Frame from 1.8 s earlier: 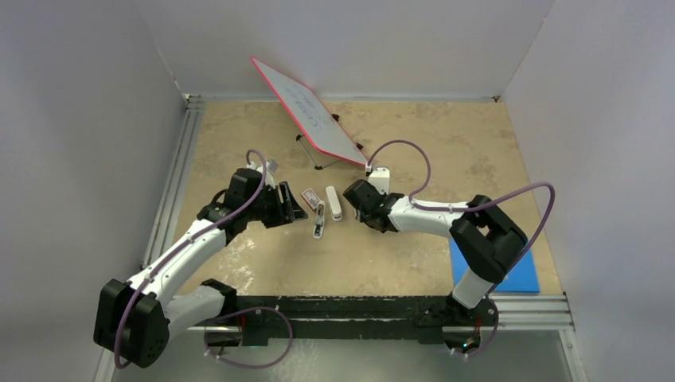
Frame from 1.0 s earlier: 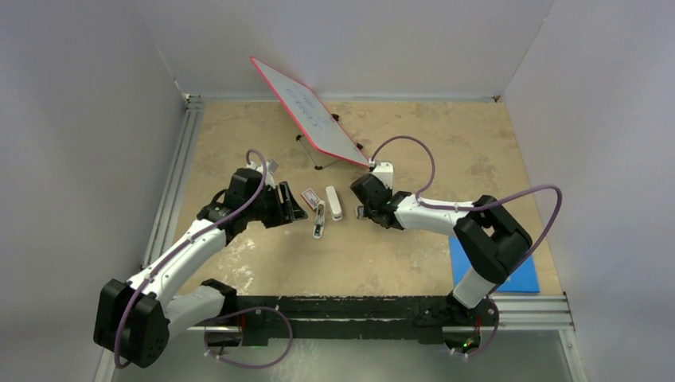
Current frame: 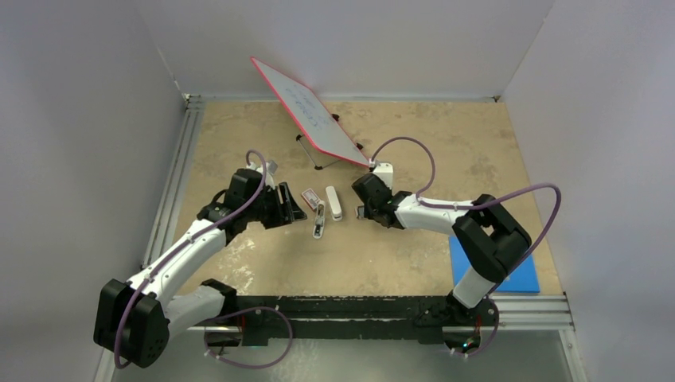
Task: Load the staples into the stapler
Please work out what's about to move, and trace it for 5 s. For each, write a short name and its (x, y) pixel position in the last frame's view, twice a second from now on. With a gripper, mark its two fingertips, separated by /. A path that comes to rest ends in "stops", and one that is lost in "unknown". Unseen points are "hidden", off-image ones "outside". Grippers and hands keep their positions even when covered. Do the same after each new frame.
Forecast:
robot's left gripper: (292, 220)/(305, 216) (292, 220)/(305, 216) (299, 220)/(312, 215) (310, 219)/(321, 215) (316, 211)/(327, 210) (323, 214)/(331, 216) (316, 231)/(325, 229) (316, 244)/(324, 240) (317, 242)/(326, 237) (303, 232)/(315, 228) (298, 233)/(310, 228)
robot's right gripper: (372, 208)/(376, 208) (372, 204)/(376, 204) (353, 222)/(357, 223) (351, 245)/(355, 245) stops

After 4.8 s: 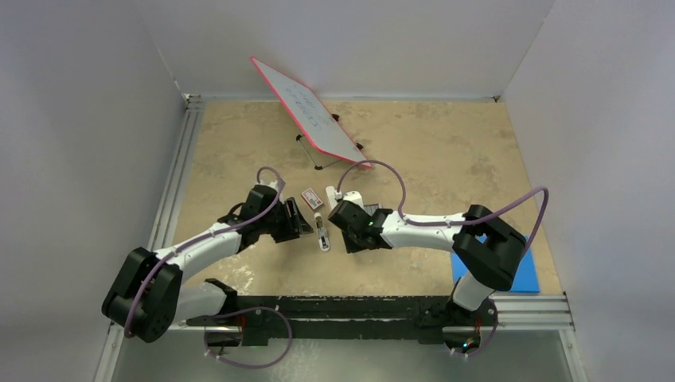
robot's left gripper: (300, 234)/(312, 230) (298, 217)/(310, 212) (281, 186)/(294, 182) (271, 186)/(286, 183) stops
robot's right gripper: (350, 245)/(354, 244) (351, 233)/(355, 232) (325, 222)/(329, 221) (320, 231)/(323, 230) stops

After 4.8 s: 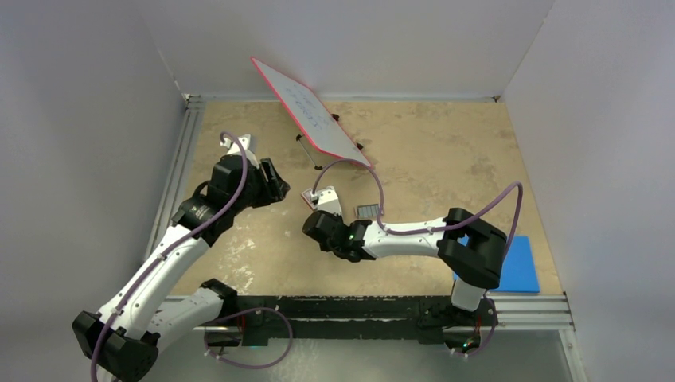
robot's left gripper: (272, 189)/(288, 186) (272, 190)/(288, 187) (272, 192)/(288, 188) (272, 192)/(288, 188) (274, 216)/(286, 212) (286, 235)/(295, 232) (303, 243)/(310, 240) (315, 245)/(318, 243) (319, 245)/(320, 244) stops
robot's right gripper: (323, 235)/(327, 234) (322, 236)/(326, 235) (322, 237)/(326, 235) (320, 237)/(327, 235) (311, 218)/(328, 215) (311, 210)/(325, 207) (314, 212)/(320, 210) (315, 212)/(321, 211) stops

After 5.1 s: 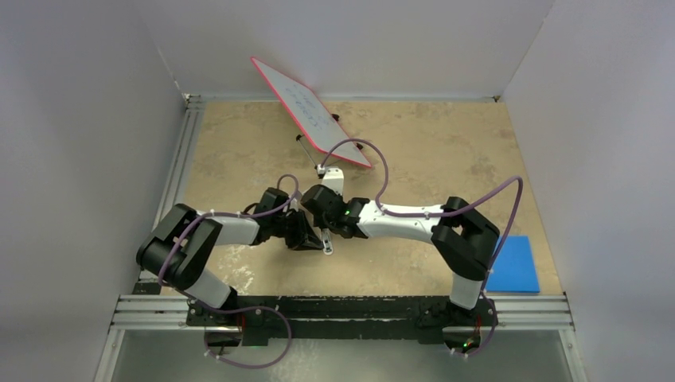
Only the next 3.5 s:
robot's left gripper: (322, 246)/(323, 245) (322, 246)/(323, 245) (322, 246)/(323, 246) (322, 246)/(323, 246) (322, 246)/(323, 245) (321, 245)/(322, 245) (308, 238)/(312, 237) (289, 205)/(296, 202)
robot's right gripper: (317, 215)/(324, 215) (319, 220)/(325, 220) (320, 223)/(326, 222) (321, 227)/(327, 227) (325, 238)/(329, 237) (324, 249)/(333, 248) (326, 243)/(333, 242) (320, 225)/(330, 223)

